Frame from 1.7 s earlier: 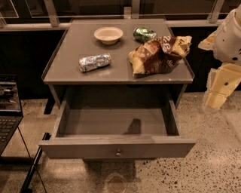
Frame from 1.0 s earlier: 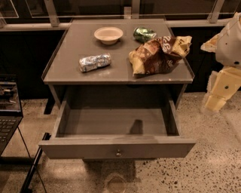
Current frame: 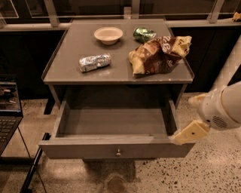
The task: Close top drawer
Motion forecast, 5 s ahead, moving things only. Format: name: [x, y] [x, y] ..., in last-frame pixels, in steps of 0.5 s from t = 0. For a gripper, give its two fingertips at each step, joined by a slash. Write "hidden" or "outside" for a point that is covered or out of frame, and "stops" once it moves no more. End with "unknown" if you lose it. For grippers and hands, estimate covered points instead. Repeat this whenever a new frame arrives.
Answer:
gray top drawer: [118, 123] [118, 123] [118, 123] [118, 123] [118, 123] [118, 123] [118, 123] [118, 123] [118, 121] [118, 118] [118, 115]
robot gripper with yellow fingers: [189, 100]/[171, 140] [183, 109]/[176, 124] [180, 113]/[178, 118] [176, 128]/[175, 132] [171, 140]/[168, 144] [167, 147]/[164, 150] [167, 145]/[164, 149] [165, 144]/[162, 147] [163, 141]/[160, 144] [163, 138]/[159, 141] [162, 135]/[159, 138]

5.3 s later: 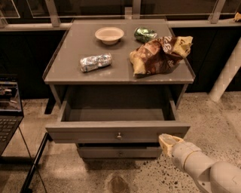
gray top drawer: [119, 110] [118, 108] [118, 103] [118, 99] [118, 98] [118, 97] [119, 95] stops
robot gripper with yellow fingers: [163, 134]/[160, 136] [160, 123]/[156, 125] [159, 115]/[155, 117] [160, 109]/[157, 110] [163, 106]/[160, 107] [162, 104]/[159, 106] [162, 102]/[158, 103] [161, 101]/[157, 102] [160, 100]/[156, 101] [166, 103]/[163, 104] [170, 105]/[167, 107]

